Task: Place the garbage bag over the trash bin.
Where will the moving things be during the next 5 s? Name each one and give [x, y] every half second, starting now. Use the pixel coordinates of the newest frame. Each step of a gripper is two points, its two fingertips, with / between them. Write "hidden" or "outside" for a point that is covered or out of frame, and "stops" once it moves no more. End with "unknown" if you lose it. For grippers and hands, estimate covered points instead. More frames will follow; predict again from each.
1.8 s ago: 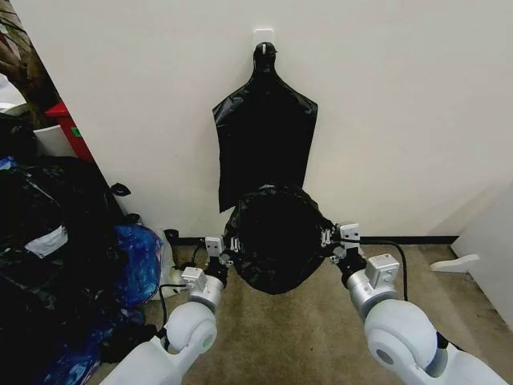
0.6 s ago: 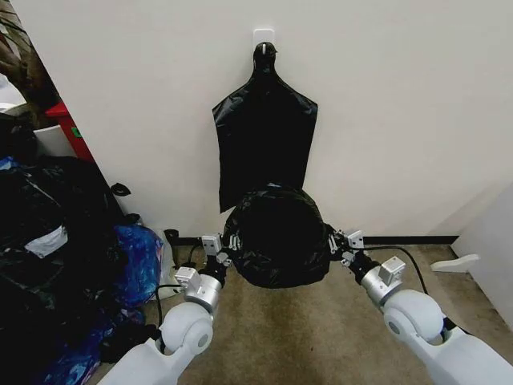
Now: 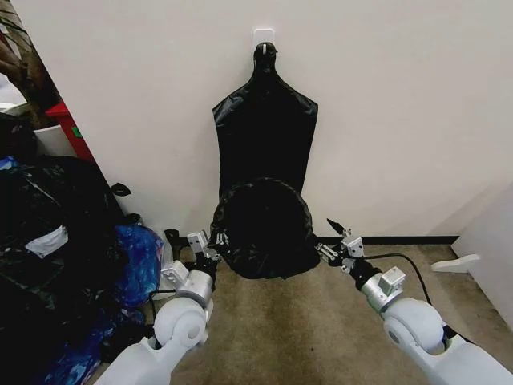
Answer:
black garbage bag: [265, 230] [265, 228] [265, 226] [265, 225] [264, 226] [266, 228] [271, 228] [270, 226] [266, 222] [261, 219] [273, 225]
white trash bin: [265, 231] [265, 229] [266, 228] [266, 226] [265, 228] [266, 229] [271, 229] [271, 228] [267, 224] [263, 221] [275, 226]
robot's left gripper: [225, 223]/[226, 223] [221, 226]/[221, 226] [222, 228]/[223, 227] [226, 225]/[226, 225] [224, 226]/[225, 225] [224, 221]/[225, 221] [229, 220]/[230, 220] [227, 217]/[228, 217] [220, 216]/[221, 216] [218, 210]/[219, 210] [234, 213]/[235, 213]
robot's right gripper: [326, 221]/[309, 230] [354, 210]/[326, 221] [325, 238]/[305, 233] [327, 266]/[306, 261] [333, 243]/[309, 233] [327, 273]/[304, 252] [319, 278]/[297, 255] [324, 290]/[301, 267] [323, 290]/[299, 268] [324, 288]/[298, 269] [285, 245]/[257, 243]

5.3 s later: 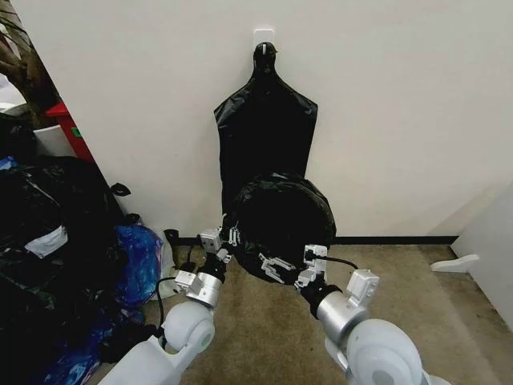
black garbage bag: [281, 229] [282, 228] [278, 226] [271, 224] [263, 221] [260, 218] [261, 224] [275, 223] [281, 224] [281, 229] [278, 236]
white trash bin: [282, 229] [284, 229] [279, 228] [273, 226] [265, 223] [262, 220] [264, 225] [280, 226] [288, 227] [286, 231] [280, 236]
robot's left gripper: [236, 212]/[237, 212] [238, 210]/[239, 210] [236, 211]/[236, 211] [229, 210]/[230, 210] [215, 214]/[216, 214] [218, 218]/[218, 218] [225, 231]/[225, 231] [239, 227]/[240, 227] [246, 228]/[247, 227] [248, 228]/[248, 228] [240, 221]/[240, 221]
robot's right gripper: [285, 249]/[257, 246] [287, 257]/[263, 254] [275, 259]/[264, 259] [262, 263]/[262, 263] [286, 255]/[277, 254] [301, 274]/[276, 267] [311, 270]/[290, 278] [325, 269]/[308, 269] [318, 276]/[301, 269] [332, 288]/[313, 282] [340, 285]/[313, 294]

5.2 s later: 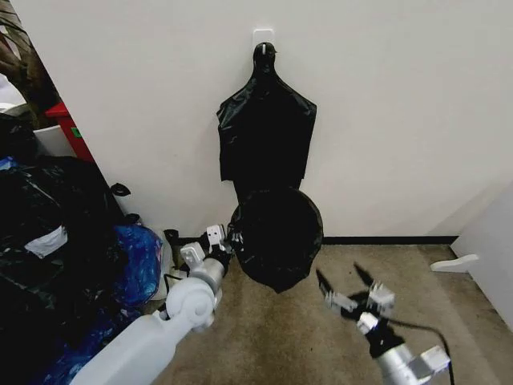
black garbage bag: [277, 238] [291, 250] [297, 244] [301, 242] [305, 240] [308, 246] [311, 249] [300, 247] [287, 265] [286, 284] [297, 287]
white trash bin: [277, 238] [291, 250] [297, 245] [301, 244] [305, 243] [309, 248] [312, 251] [300, 249] [287, 266] [286, 283] [296, 287]
robot's left gripper: [241, 229]/[242, 228] [254, 234]/[254, 234] [258, 222]/[259, 222] [264, 216]/[265, 216] [266, 218]/[267, 219] [266, 221]/[267, 221] [270, 224]/[271, 224] [254, 221]/[255, 221] [243, 242]/[244, 242] [249, 274]/[250, 273] [261, 281]/[262, 281]
robot's right gripper: [351, 255]/[319, 263] [301, 235]/[271, 239] [292, 246]/[282, 240] [289, 252]/[289, 252] [295, 228]/[294, 228] [303, 218]/[303, 218] [309, 219]/[308, 219] [293, 227]/[293, 227] [295, 219]/[294, 219] [375, 229]/[358, 231] [397, 235]/[360, 237]

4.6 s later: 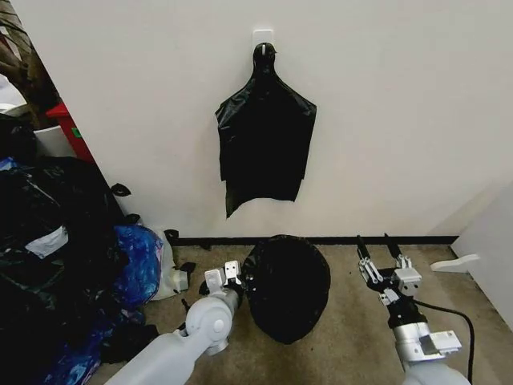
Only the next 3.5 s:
black garbage bag: [287, 288] [299, 286] [307, 276] [308, 274] stops
white trash bin: [287, 287] [298, 286] [305, 277] stops
robot's left gripper: [253, 275]/[253, 275] [262, 282]/[263, 282] [265, 273]/[278, 273] [253, 269]/[281, 267] [222, 216]/[251, 222] [186, 244]/[216, 254] [163, 259]/[198, 268] unknown
robot's right gripper: [382, 237]/[359, 239] [397, 236]/[360, 237] [390, 232]/[353, 234] [380, 230]/[344, 232] [380, 235]/[345, 236] [395, 277]/[358, 275] [404, 282]/[365, 279] unknown

